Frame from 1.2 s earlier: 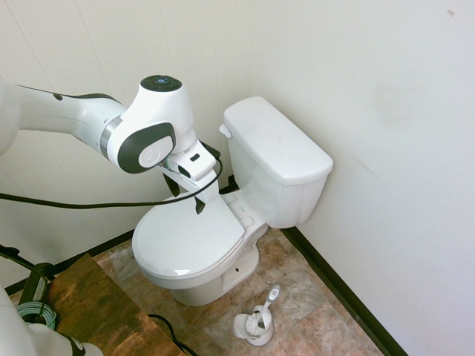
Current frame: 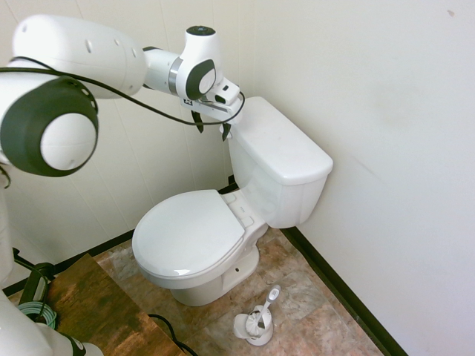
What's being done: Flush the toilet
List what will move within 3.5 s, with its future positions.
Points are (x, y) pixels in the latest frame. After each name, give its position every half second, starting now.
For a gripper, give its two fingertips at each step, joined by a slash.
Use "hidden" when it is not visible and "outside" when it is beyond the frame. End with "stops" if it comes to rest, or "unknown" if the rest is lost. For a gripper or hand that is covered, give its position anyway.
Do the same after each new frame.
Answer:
robot gripper: (201, 133)/(223, 141) (212, 127)/(232, 134) (212, 122)/(228, 127) (218, 123)/(226, 125) (222, 123)/(223, 123) (220, 131)/(221, 132) (219, 134)/(221, 134) (219, 124)/(221, 125)

